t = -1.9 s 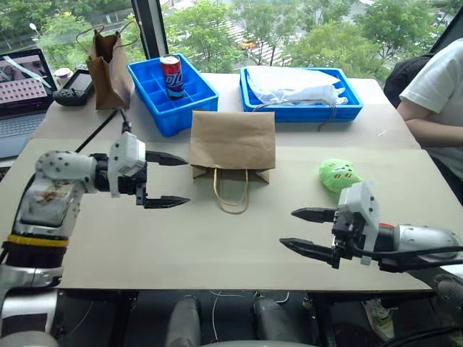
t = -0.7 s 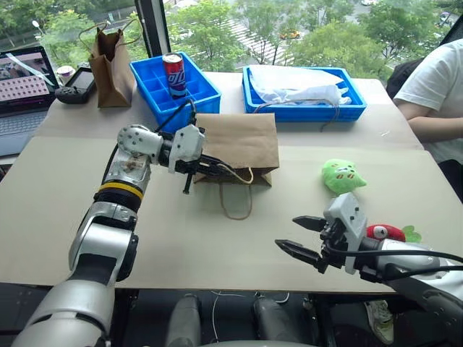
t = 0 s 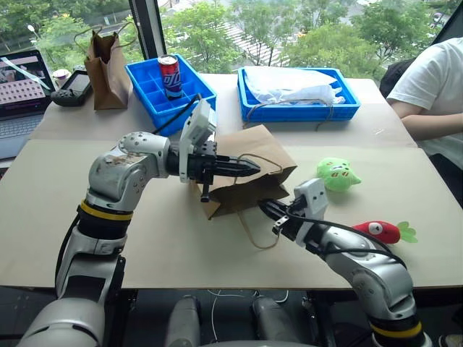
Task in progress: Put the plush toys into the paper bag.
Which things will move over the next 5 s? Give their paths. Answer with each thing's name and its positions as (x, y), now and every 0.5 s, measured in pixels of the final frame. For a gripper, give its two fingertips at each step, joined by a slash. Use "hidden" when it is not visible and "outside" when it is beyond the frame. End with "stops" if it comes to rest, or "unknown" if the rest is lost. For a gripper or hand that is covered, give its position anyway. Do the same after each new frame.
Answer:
brown paper bag: (245, 172) (246, 174) (241, 170) (243, 167) (246, 166) (244, 164) (244, 163) (243, 160) (226, 156) (209, 161) (208, 169)
green plush toy: (340, 176) (340, 176) (340, 176) (340, 176) (341, 175) (343, 175) (320, 174) (270, 176) (238, 167) (241, 164) (249, 171)
red carrot plush toy: (383, 234) (383, 234) (383, 234) (383, 234) (383, 234) (383, 234) (386, 236) (389, 236) (389, 236) (389, 237) (392, 239)
left gripper: (260, 168)/(260, 171) (265, 149)/(265, 152) (244, 102)/(243, 105) (246, 113)/(245, 115) (248, 122)/(247, 125) (247, 119)/(246, 121) (249, 118)/(248, 121) (249, 115)/(248, 117) (248, 109)/(248, 112) (254, 106)/(253, 109) (262, 103)/(261, 106)
right gripper: (260, 201)/(258, 204) (253, 196)/(251, 199) (254, 199)/(251, 202) (261, 190)/(258, 194) (295, 181)/(286, 188) (331, 174)/(322, 181) (317, 173)/(312, 179) (269, 176)/(266, 181) (236, 165)/(233, 170) (237, 161)/(235, 166) (247, 168)/(246, 173)

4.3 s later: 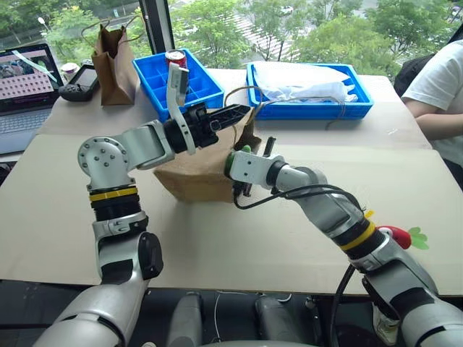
brown paper bag: (209, 158) (208, 166) (211, 172) (223, 172) (223, 172) (219, 172) (217, 169) (254, 167) (297, 174) (298, 178) (302, 177)
green plush toy: (238, 161) (246, 168) (261, 169) (292, 142) (279, 130) (253, 161) (241, 167) (259, 168) (277, 178) (279, 184) (283, 181)
left gripper: (250, 107)/(250, 110) (258, 104)/(258, 107) (264, 101)/(263, 104) (261, 97)/(261, 100) (265, 98)/(264, 101) (266, 99)/(265, 102) (277, 98)/(276, 101) (287, 100)/(287, 103) (289, 111)/(289, 114) (302, 120)/(301, 123) (310, 124)/(310, 127)
right gripper: (232, 158)/(230, 163) (243, 166)/(242, 171) (260, 166)/(259, 171) (291, 141)/(290, 147) (279, 129)/(277, 135) (253, 160)/(251, 166) (239, 166)/(237, 172) (255, 161)/(247, 170) (267, 167)/(253, 188) (259, 178)/(246, 217) (422, 236)/(405, 251)

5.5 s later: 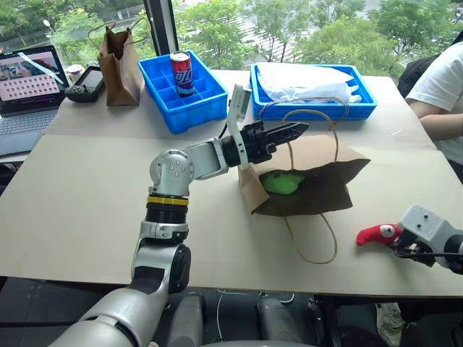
brown paper bag: (300, 176) (301, 174) (303, 174) (304, 175) (299, 171) (295, 167) (293, 161) (285, 151) (273, 151) (279, 168) (279, 168)
green plush toy: (281, 181) (283, 179) (284, 179) (285, 179) (285, 177) (285, 174) (285, 170) (280, 166) (258, 161) (260, 176) (260, 176)
red carrot plush toy: (389, 235) (375, 214) (331, 200) (310, 188) (308, 186) (305, 183) (306, 175) (304, 159) (285, 147) (286, 161) (286, 161)
left gripper: (309, 124)/(308, 127) (315, 117)/(314, 120) (318, 117)/(318, 120) (317, 119)/(316, 122) (319, 115)/(319, 118) (320, 111)/(319, 114) (315, 106)/(314, 109) (304, 91)/(303, 94) (279, 75)/(279, 78) (268, 102)/(267, 104) (265, 99)/(265, 102)
right gripper: (394, 236)/(387, 244) (374, 213)/(370, 220) (333, 198)/(328, 206) (322, 176)/(308, 194) (342, 189)/(325, 214) (357, 196)/(339, 222) (345, 175)/(337, 187) (339, 131)/(337, 134) (313, 94)/(311, 98) (318, 96)/(314, 103) (351, 99)/(337, 123)

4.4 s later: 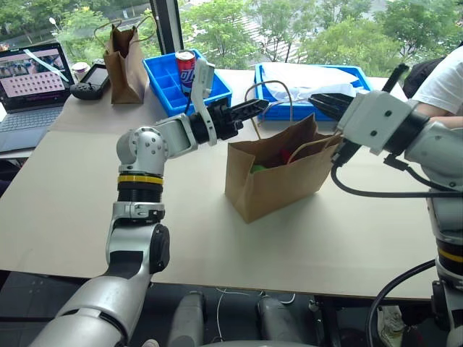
brown paper bag: (279, 168) (279, 168) (279, 168) (279, 168) (279, 168) (279, 168) (274, 169) (271, 172) (279, 168) (273, 175) (259, 202)
left gripper: (268, 102)/(268, 105) (266, 100)/(265, 103) (263, 97)/(263, 100) (257, 97)/(258, 102) (246, 122)/(250, 133) (234, 147)/(241, 164) (238, 160)/(242, 180) (246, 173)/(251, 187) (250, 173)/(250, 176) (226, 167)/(225, 170) (216, 182)/(215, 185)
right gripper: (311, 95)/(309, 99) (344, 98)/(333, 119) (377, 101)/(356, 139) (379, 118)/(356, 162) (330, 147)/(317, 172) (282, 176)/(278, 182) (256, 173)/(255, 176) (250, 171)/(249, 173) (258, 161)/(258, 164) (308, 241)/(307, 244) (328, 247)/(328, 249)

